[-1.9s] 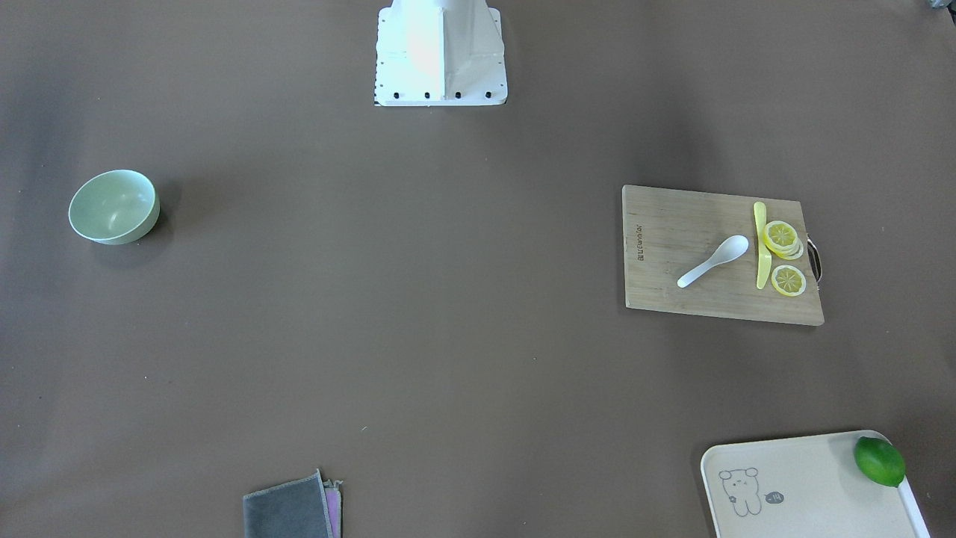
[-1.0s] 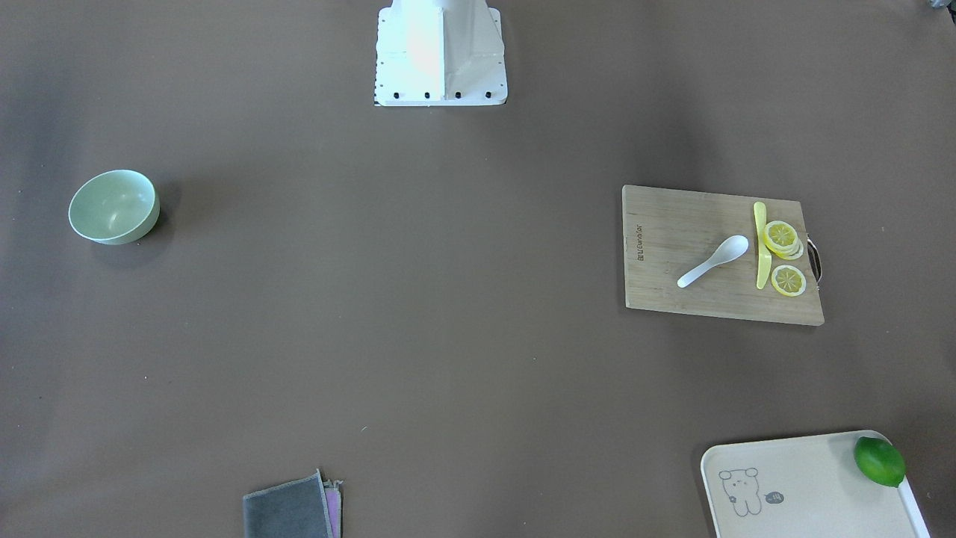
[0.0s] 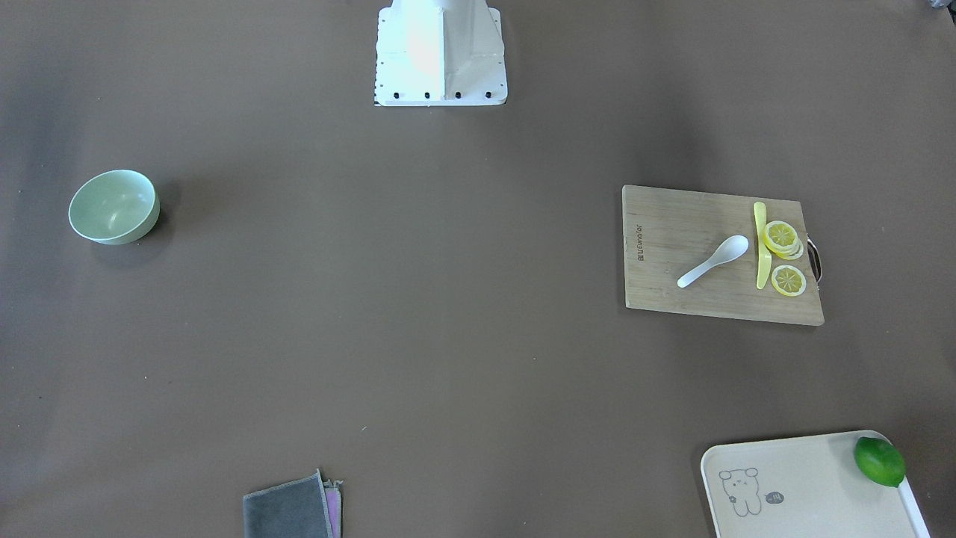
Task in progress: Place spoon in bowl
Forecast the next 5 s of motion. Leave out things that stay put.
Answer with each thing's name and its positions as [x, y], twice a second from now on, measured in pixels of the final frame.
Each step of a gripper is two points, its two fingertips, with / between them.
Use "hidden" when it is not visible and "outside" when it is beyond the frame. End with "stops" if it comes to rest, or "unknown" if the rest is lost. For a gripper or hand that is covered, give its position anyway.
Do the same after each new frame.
pale green bowl: [113, 208] [113, 208] [113, 208] [113, 208] [113, 208] [113, 208] [125, 204] [140, 200] [228, 215] [311, 224] [383, 228]
robot's left gripper: outside outside outside outside/[932, 238] outside/[930, 234] outside/[929, 234] outside/[929, 233] outside/[929, 233] outside/[929, 238] [903, 274]/[845, 248] [785, 292]/[733, 259]
robot's right gripper: outside outside outside [34, 200]/outside [67, 214]/[19, 237] [102, 220]/[55, 239] [103, 225]/[79, 235] [110, 220]/[108, 221] [188, 227]/[186, 228] [320, 239]/[317, 239] [386, 234]/[384, 235]

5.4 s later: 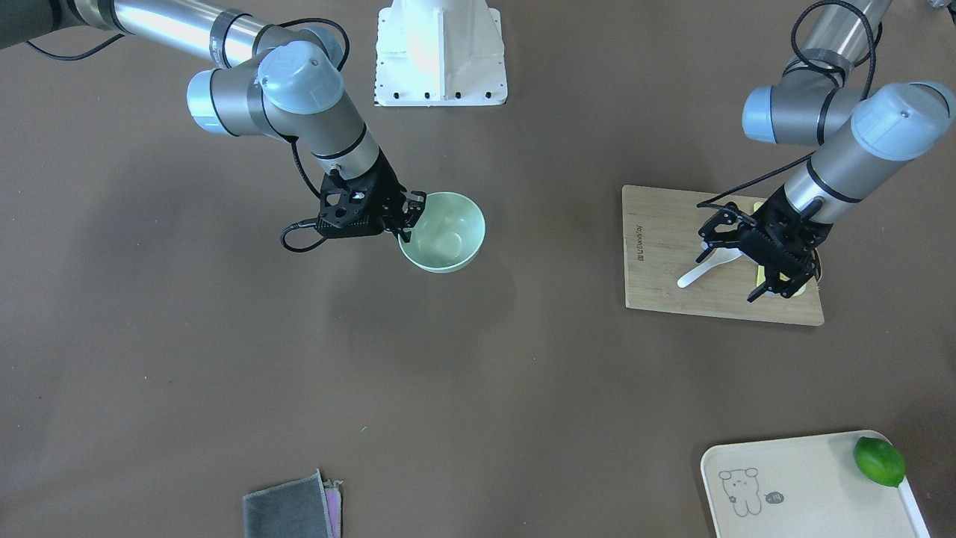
pale green bowl: [442, 232] [449, 235] [457, 238] stops
white spoon: [715, 259] [715, 259] [715, 259] [715, 259] [715, 259] [712, 259] [698, 260] [640, 257] [566, 256] [503, 256] [481, 258]
robot's left gripper: [750, 296]/[703, 261] [744, 303]/[699, 267] [733, 303]/[690, 268] [737, 304]/[696, 270] [739, 291]/[699, 257] [726, 286]/[691, 254] [702, 270]/[694, 263] [659, 257]/[652, 252] [560, 260]/[551, 256] [475, 261]/[467, 258] [464, 250]/[451, 245]
robot's right gripper: [408, 239]/[406, 239] [417, 240]/[415, 240] [433, 244]/[421, 245] [428, 254]/[381, 256] [394, 266]/[338, 270] [367, 274]/[309, 280] [352, 277]/[294, 284] [294, 264]/[236, 273] [158, 278]/[96, 284] [58, 272]/outside [27, 258]/outside

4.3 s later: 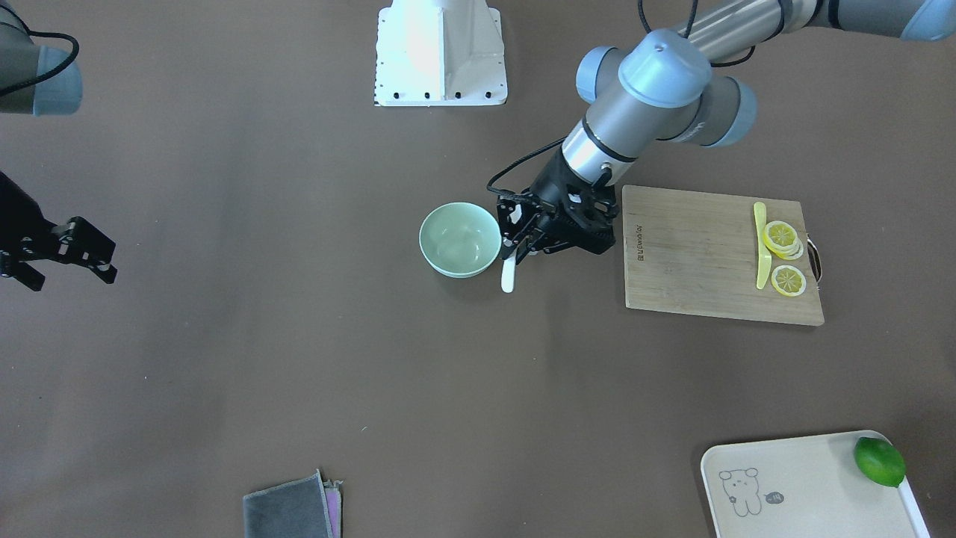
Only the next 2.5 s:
white spoon: [512, 256] [490, 257] [468, 259] [457, 260] stops
robot's left gripper: [502, 261]/[493, 257] [459, 253]/[450, 249] [499, 257]/[458, 244] [662, 284]/[600, 267] outside/[886, 262] outside
robot's right gripper: [94, 277]/[24, 284] [32, 265]/outside [25, 249]/outside outside outside outside

